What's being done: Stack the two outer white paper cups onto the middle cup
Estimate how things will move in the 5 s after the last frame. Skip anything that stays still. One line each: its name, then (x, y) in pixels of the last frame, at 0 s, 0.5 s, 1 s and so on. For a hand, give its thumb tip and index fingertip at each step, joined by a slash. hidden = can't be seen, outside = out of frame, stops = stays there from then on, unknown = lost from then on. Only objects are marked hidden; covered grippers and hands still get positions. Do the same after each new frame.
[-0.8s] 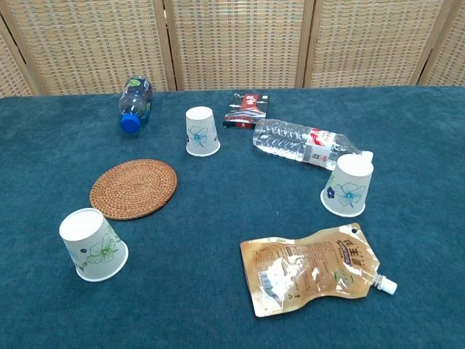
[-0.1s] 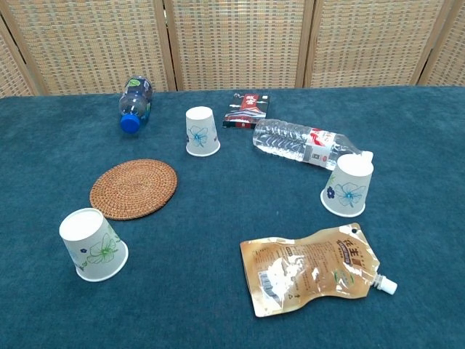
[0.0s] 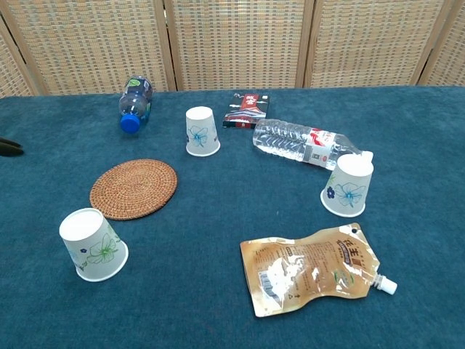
white paper cup with green flower: (94, 245) (94, 245) (92, 233) (124, 119) (186, 63) (189, 89) (197, 113) (202, 127) stops
left robot hand: (0, 229)/(23, 153) (60, 265)/(126, 201) (76, 244)/(103, 210) (114, 124)/(133, 92) (181, 64)/(193, 37) (187, 89)/(195, 67) (196, 89)/(211, 46) (158, 79)/(176, 21) (93, 65)/(109, 0) outside outside
right robot hand: outside outside outside outside outside outside outside outside outside (433, 168)/(373, 104) (392, 189)/(327, 137)

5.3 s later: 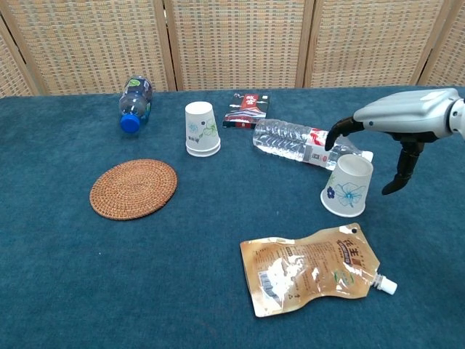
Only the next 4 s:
white paper cup with blue flower: (348, 185) (351, 187) (334, 160) (277, 77) (215, 67) (205, 84) (195, 88) (201, 121) (201, 124)
right robot hand: (383, 193)/(326, 150) (370, 193)/(338, 164) (347, 165)/(325, 138) (287, 81)/(268, 50) (219, 69)/(203, 37) (207, 86)/(193, 57) (197, 89)/(182, 61) (213, 91)/(181, 44) (308, 68)/(266, 14)

